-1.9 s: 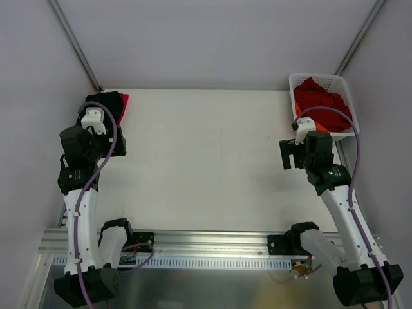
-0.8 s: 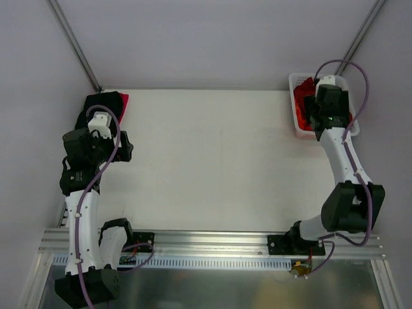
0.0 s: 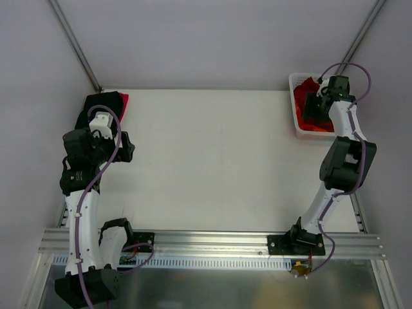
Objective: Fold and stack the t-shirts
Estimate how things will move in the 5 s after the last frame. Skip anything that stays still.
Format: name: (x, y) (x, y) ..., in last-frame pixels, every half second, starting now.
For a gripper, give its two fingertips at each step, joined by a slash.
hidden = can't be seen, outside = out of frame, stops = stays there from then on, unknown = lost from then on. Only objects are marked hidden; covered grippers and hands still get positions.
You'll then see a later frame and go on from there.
dark red t-shirt: (321, 106) (321, 106) (321, 106) (319, 106) (310, 106) (290, 107) (273, 129) (256, 151) (246, 164) (251, 159) (259, 153)
robot's left gripper: (109, 143)/(133, 145) (110, 143)/(134, 146) (111, 143)/(135, 146) (111, 143)/(135, 146) (112, 143)/(136, 147) (114, 144)/(137, 148) (116, 144)/(139, 149) (121, 147)/(143, 152) (123, 148)/(145, 154) stops
robot's right gripper: (303, 118)/(316, 120) (300, 120)/(322, 119) (313, 109)/(334, 109) (320, 115)/(321, 115) (309, 103)/(310, 103) (295, 83)/(296, 83) (264, 80)/(265, 79) (235, 149)/(247, 138) (240, 139)/(256, 127) (264, 137)/(282, 129) (273, 133)/(293, 126)

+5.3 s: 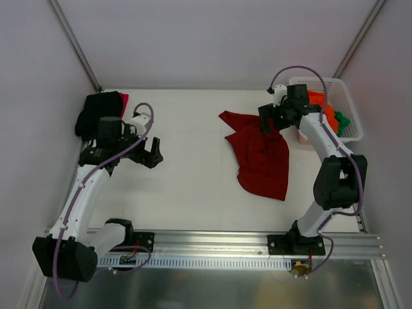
dark red t-shirt: (259, 153) (259, 153) (259, 153) (259, 153) (258, 154) (246, 160) (234, 164) (232, 164) stops
robot's left gripper: (144, 148)/(163, 158) (186, 147)/(198, 167) (209, 143)/(214, 165) (231, 142)/(232, 161) (229, 144)/(229, 145) (196, 108)/(196, 109) (181, 113)/(182, 113) (176, 113)/(176, 114) (174, 116)/(174, 117) (173, 121)/(174, 122) (170, 120)/(171, 121)
robot's right gripper: (261, 130)/(280, 124) (267, 144)/(287, 133) (265, 147)/(284, 136) (264, 150)/(283, 139) (263, 150)/(282, 139) (259, 151)/(277, 140) (244, 173)/(253, 157) (248, 194)/(252, 174) (238, 178)/(245, 158) (218, 179)/(222, 159) (209, 185)/(212, 167)

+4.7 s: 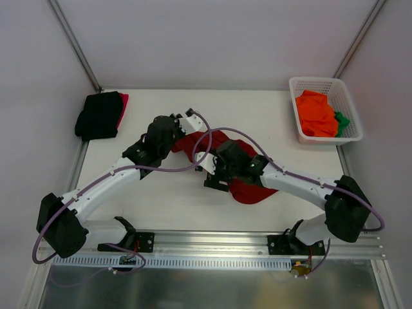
dark red t-shirt: (230, 164) (230, 164) (230, 164) (230, 148) (208, 128) (204, 110) (208, 113) (212, 119) (217, 132) (223, 148) (226, 160)
robot's left gripper: (171, 120)/(171, 121) (170, 120)/(171, 121) (169, 121)/(170, 122) (166, 120)/(166, 120) (149, 83)/(150, 84) (134, 61)/(136, 62) (131, 44)/(133, 45) (133, 59)/(135, 60) (129, 92)/(136, 98) (129, 89)/(156, 108) (174, 111)/(191, 134)
robot's right gripper: (215, 184)/(218, 164) (212, 176)/(213, 168) (226, 150)/(226, 150) (257, 95)/(257, 95) (272, 77)/(272, 77) (291, 56)/(291, 56) (315, 47)/(315, 47) (311, 70)/(311, 70) (281, 59)/(281, 59) (242, 89)/(242, 89) (209, 138)/(209, 138)

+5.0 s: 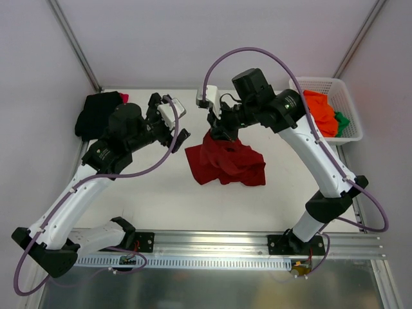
dark red t-shirt: (226, 160) (226, 160) (226, 160) (222, 152) (187, 144) (164, 145) (164, 148) (164, 149) (173, 146) (188, 139) (197, 130)
robot's left gripper: (173, 110)/(190, 133) (198, 121)/(207, 147) (211, 131)/(215, 144) (206, 130)/(207, 131) (150, 79)/(151, 80) (150, 91)/(151, 92) (153, 97)/(154, 98) (149, 99)/(150, 100) (148, 98)/(149, 99) (144, 101)/(145, 102) (128, 103)/(130, 104)
robot's right gripper: (209, 138)/(209, 138) (210, 134)/(210, 134) (209, 135)/(209, 135) (218, 137)/(230, 113) (237, 132)/(253, 120) (218, 165)/(224, 152) (195, 197)/(195, 176) (180, 197)/(179, 177) (177, 182)/(177, 182) (231, 132)/(231, 132) (296, 95)/(296, 95)

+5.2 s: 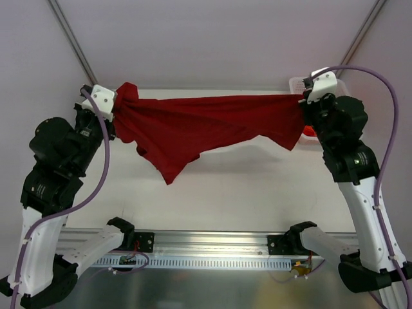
dark red t-shirt: (200, 126) (203, 131) (201, 131) (199, 131) (192, 149) (207, 173) (209, 172) (207, 164) (207, 161) (209, 157) (209, 156)
robot's left gripper: (112, 102)/(113, 103) (78, 92)/(80, 93) (62, 78)/(64, 78) (92, 86)/(94, 87) (51, 108)/(53, 109) (119, 93)/(120, 93) (149, 112)/(150, 112) (153, 114)/(154, 114) (154, 106)/(155, 107) (131, 74)/(154, 80) (140, 84)/(162, 95)
robot's right gripper: (307, 97)/(307, 97) (331, 102)/(331, 102) (355, 105)/(355, 105) (332, 111)/(332, 111) (338, 136)/(338, 136) (313, 121)/(313, 121) (280, 133)/(280, 133) (279, 134)/(279, 134) (277, 121)/(277, 121) (272, 95)/(293, 89) (263, 106)/(281, 98)

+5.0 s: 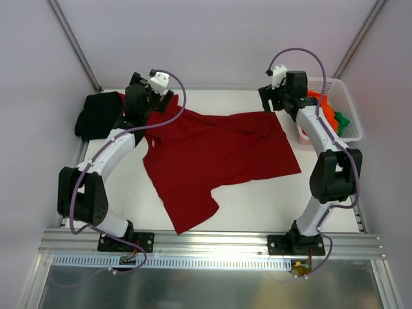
robot's left gripper: (140, 84)/(162, 95) (148, 119)/(166, 132) (148, 122)/(166, 134) (148, 122)/(166, 135) (148, 125)/(166, 138) stops
robot's right gripper: (263, 106)/(281, 98) (256, 153)/(263, 139) (268, 143)/(277, 130) (263, 139)/(272, 126) (260, 145)/(265, 135) (262, 138)/(267, 129) (266, 135)/(268, 131) (265, 133)/(271, 124) (262, 137)/(268, 127) (265, 139)/(268, 133) (264, 136)/(267, 131)

